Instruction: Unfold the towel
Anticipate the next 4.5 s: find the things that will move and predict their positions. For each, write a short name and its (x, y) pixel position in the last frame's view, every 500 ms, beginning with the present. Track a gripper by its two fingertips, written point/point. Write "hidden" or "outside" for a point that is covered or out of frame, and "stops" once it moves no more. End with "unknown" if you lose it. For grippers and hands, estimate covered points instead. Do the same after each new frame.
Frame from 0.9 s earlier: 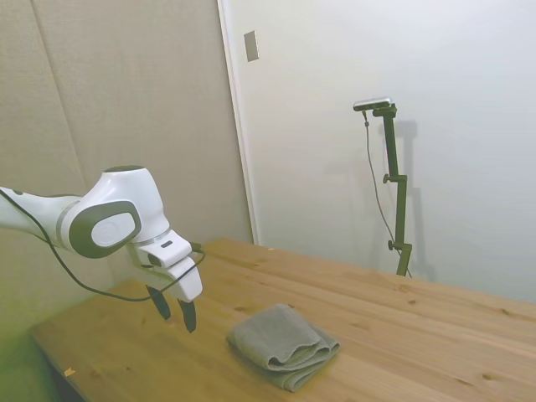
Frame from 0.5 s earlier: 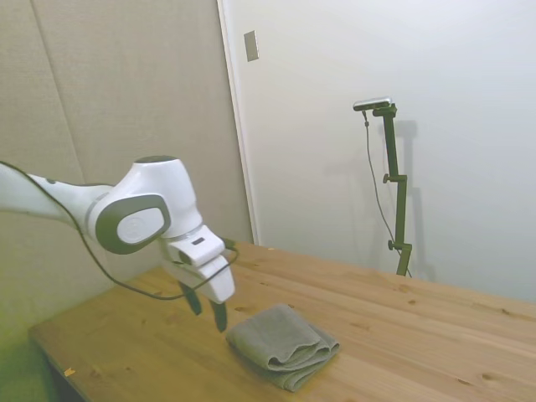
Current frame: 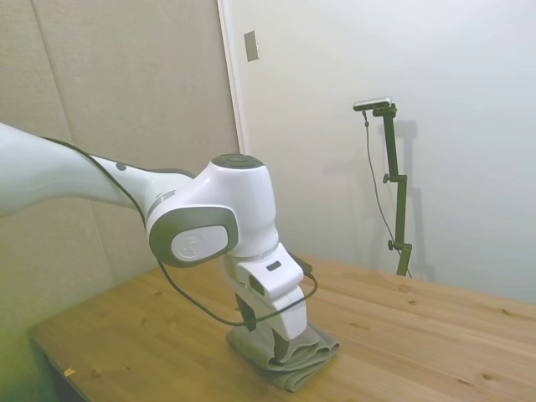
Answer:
gray towel: (283, 346) (283, 346) (283, 346) (283, 346) (283, 346) (282, 344) (278, 338) (272, 330) (267, 325) (264, 324)
gripper: (280, 356)/(254, 329) (281, 368)/(253, 334) (287, 377)/(258, 342) (283, 372)/(254, 340) (279, 365)/(260, 344) (275, 357)/(266, 346) (269, 321)/(269, 321) (239, 283)/(239, 283) (228, 269)/(228, 269) (223, 272)/(223, 272)

